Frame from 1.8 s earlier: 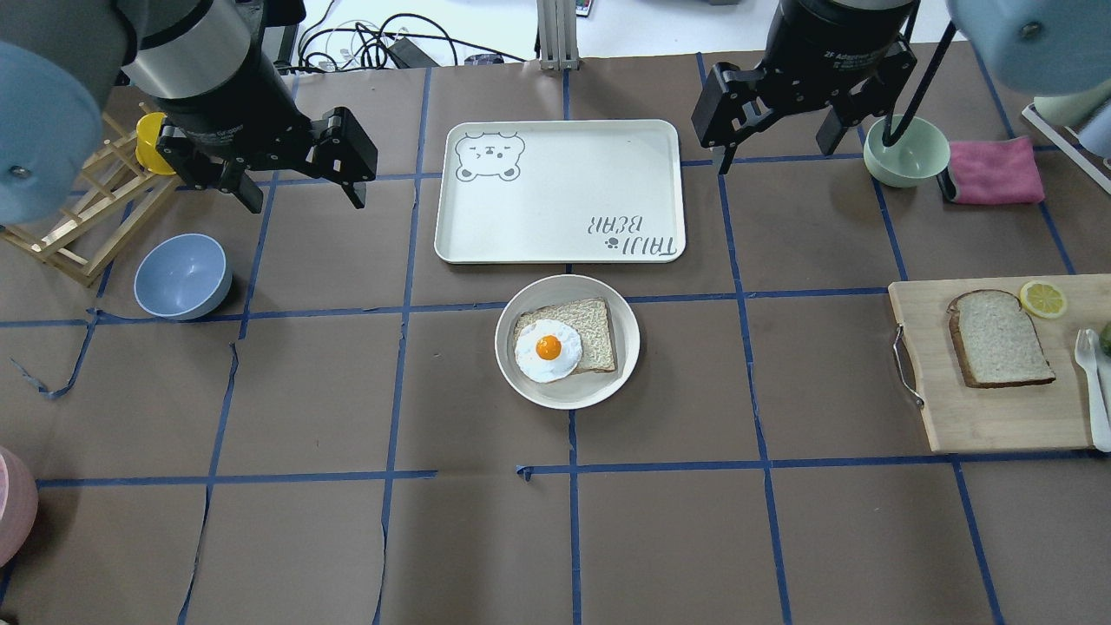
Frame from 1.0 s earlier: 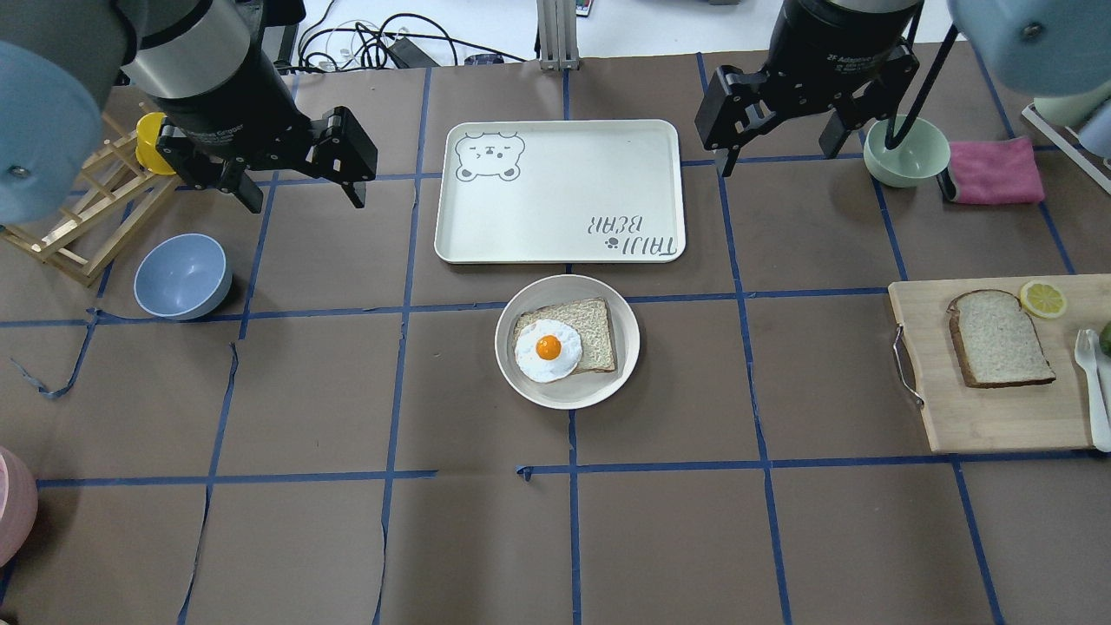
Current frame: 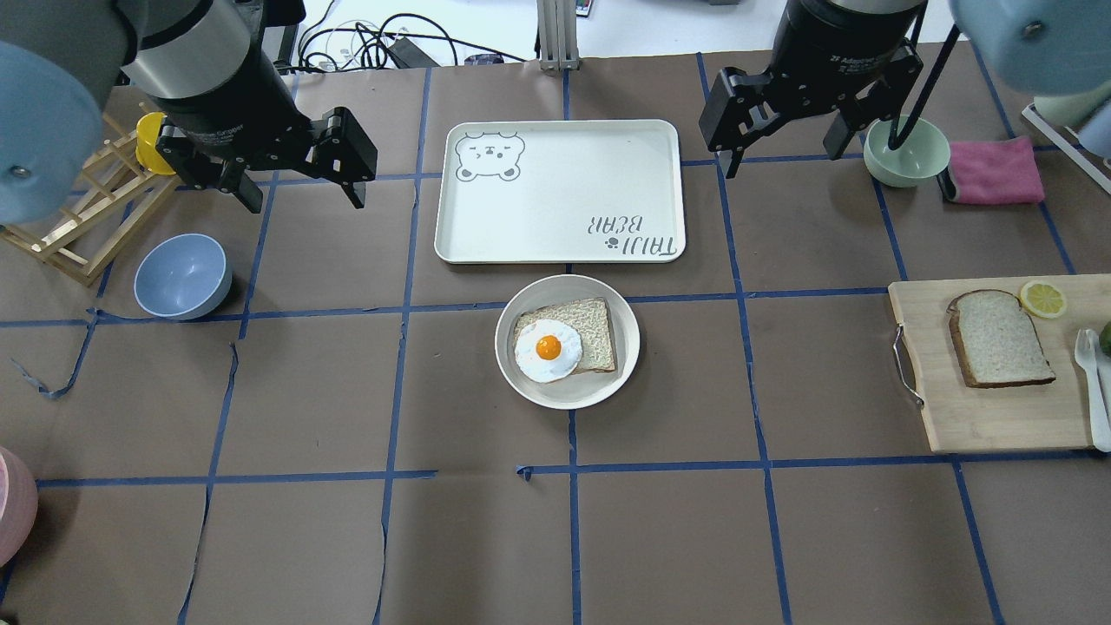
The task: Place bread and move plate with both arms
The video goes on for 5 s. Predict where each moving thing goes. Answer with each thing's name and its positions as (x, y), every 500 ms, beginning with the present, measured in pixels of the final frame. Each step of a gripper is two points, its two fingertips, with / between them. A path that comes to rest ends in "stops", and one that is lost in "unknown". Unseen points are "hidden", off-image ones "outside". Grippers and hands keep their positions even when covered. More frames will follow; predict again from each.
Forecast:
robot's right gripper: (729, 170)/(825, 154) (730, 169)/(826, 153) (827, 163)/(918, 153) (950, 224)/(1025, 216) (992, 281)/(1051, 269) (983, 295)/(1036, 285) (979, 307)/(1031, 298) (980, 318)/(1029, 310) (984, 330)/(1024, 322) (1000, 338)/(1023, 333) (1001, 338)/(1022, 334)

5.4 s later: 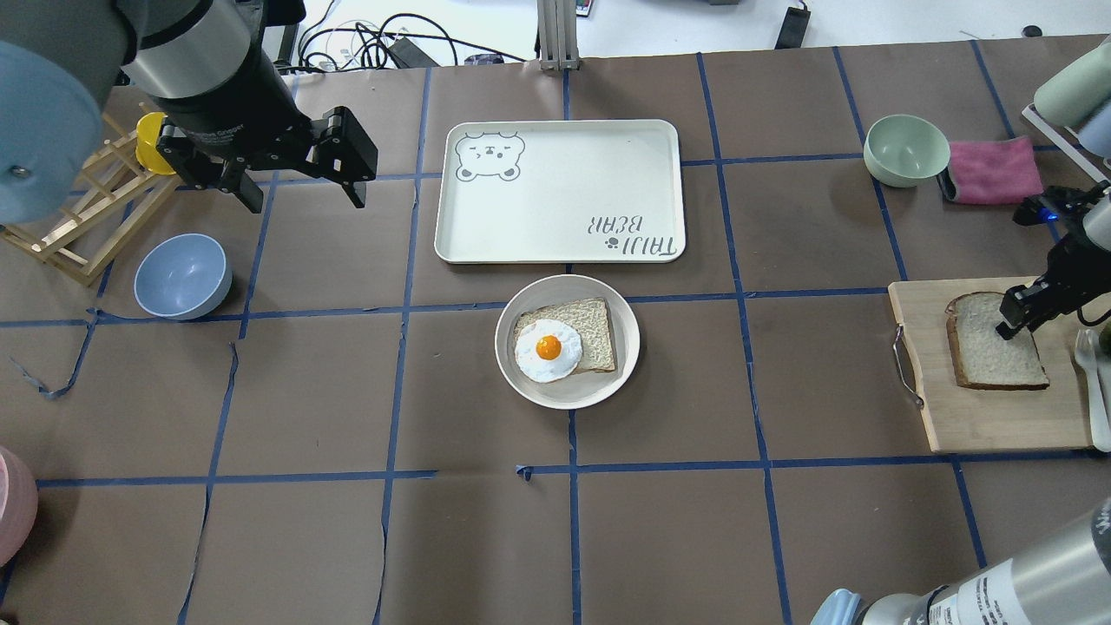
plain bread slice with dark crust: (996, 340) (993, 339) (986, 328) (906, 301) (827, 275) (745, 249) (590, 294) (547, 334) (553, 345) (558, 354) (560, 353)
robot's right gripper: (1003, 334)/(1023, 330) (1009, 331)/(1015, 330) (1016, 315)/(1022, 314) (1009, 275)/(1016, 273) (930, 233)/(937, 232) (771, 232)/(778, 232) (603, 281)/(609, 280) (566, 318)/(572, 316) (573, 335)/(578, 333) (579, 333)/(584, 331) (582, 331)/(586, 329)

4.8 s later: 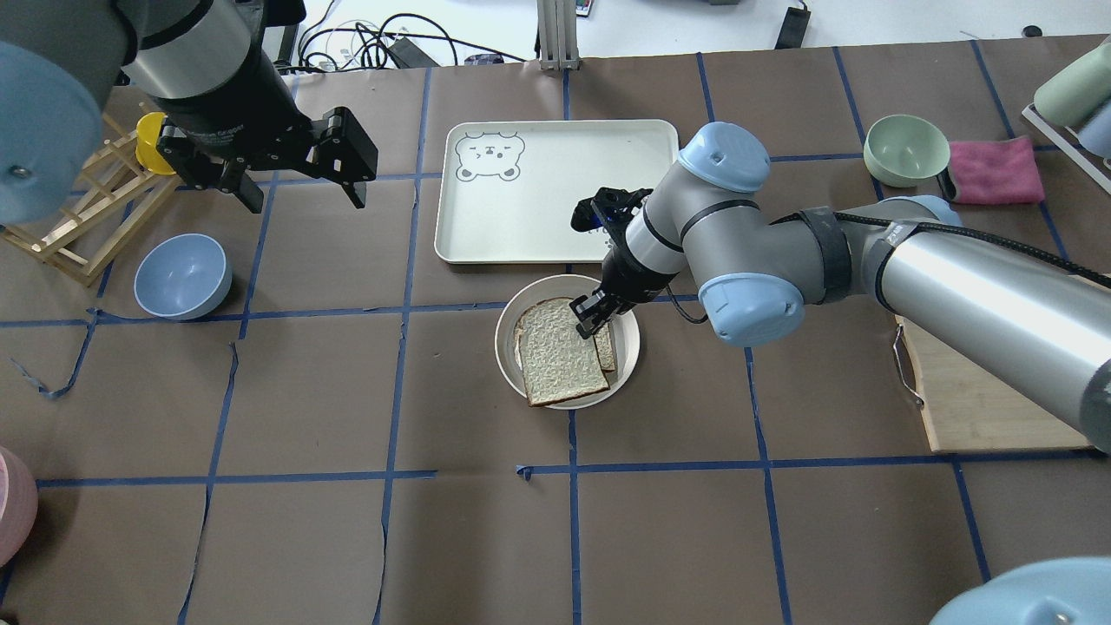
plain bread slice with dark crust: (561, 352) (559, 354) (559, 354) (559, 354) (559, 354) (560, 354) (564, 353) (558, 355) (542, 361) (538, 348) (542, 311)
round white plate: (568, 342) (568, 342) (568, 342) (568, 342) (568, 342) (568, 342) (568, 342) (564, 341) (566, 343) (566, 328) (567, 289)
pale bread slice: (568, 337) (568, 337) (568, 337) (568, 337) (568, 337) (568, 337) (568, 337) (564, 336) (564, 343) (564, 329) (565, 291)
robot's left gripper: (264, 206)/(358, 200) (264, 206)/(358, 200) (265, 206)/(359, 200) (301, 216)/(389, 206) (381, 286)/(451, 272) (436, 343)/(493, 329) (470, 362)/(519, 351) (488, 365)/(513, 359) (498, 358)/(500, 358) (495, 349)/(497, 348) (499, 339)/(501, 338)
robot's right gripper: (581, 332)/(587, 330) (572, 329)/(596, 318) (572, 256)/(626, 235) (621, 164)/(689, 140) (739, 147)/(827, 123) (773, 160)/(863, 142) (774, 154)/(866, 138) stops

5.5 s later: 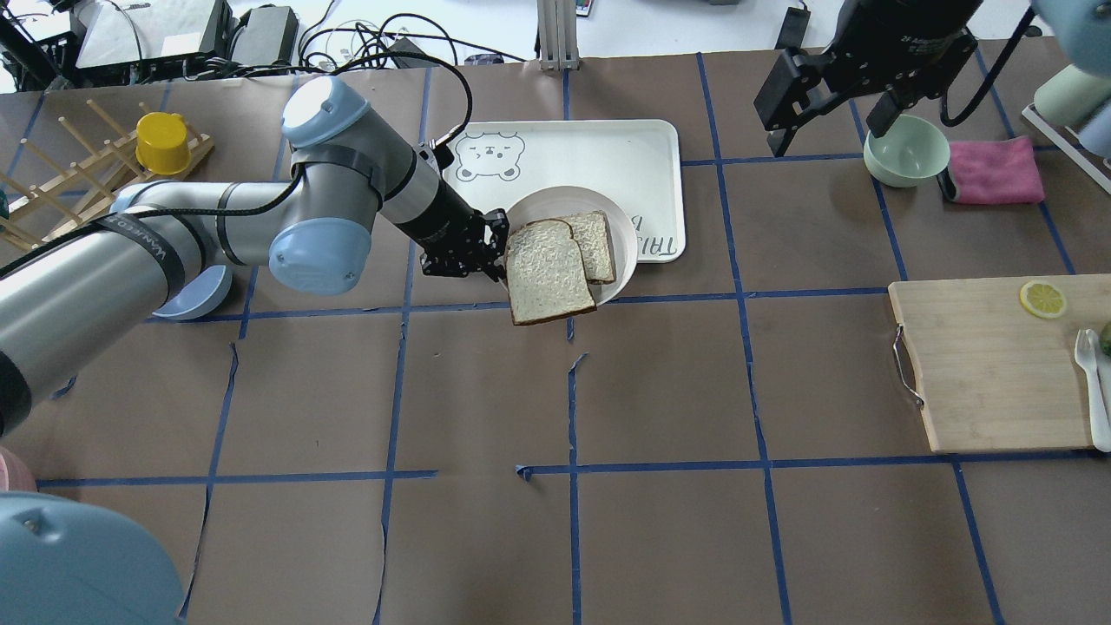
plain bread slice with dark crust: (547, 273) (545, 208) (543, 199) stops
round white plate: (568, 248) (566, 178) (561, 168) (556, 167) stops
pale bread slice: (566, 250) (564, 183) (560, 173) (555, 171) stops
robot's left gripper: (499, 276)/(500, 275) (500, 206)/(502, 205) (498, 182)/(499, 181) (495, 188)/(497, 187) (470, 203)/(499, 187) (433, 186)/(483, 162) (398, 168)/(454, 146) (352, 214)/(423, 199) (324, 265)/(407, 255) (308, 278)/(396, 268) (289, 259)/(379, 252)

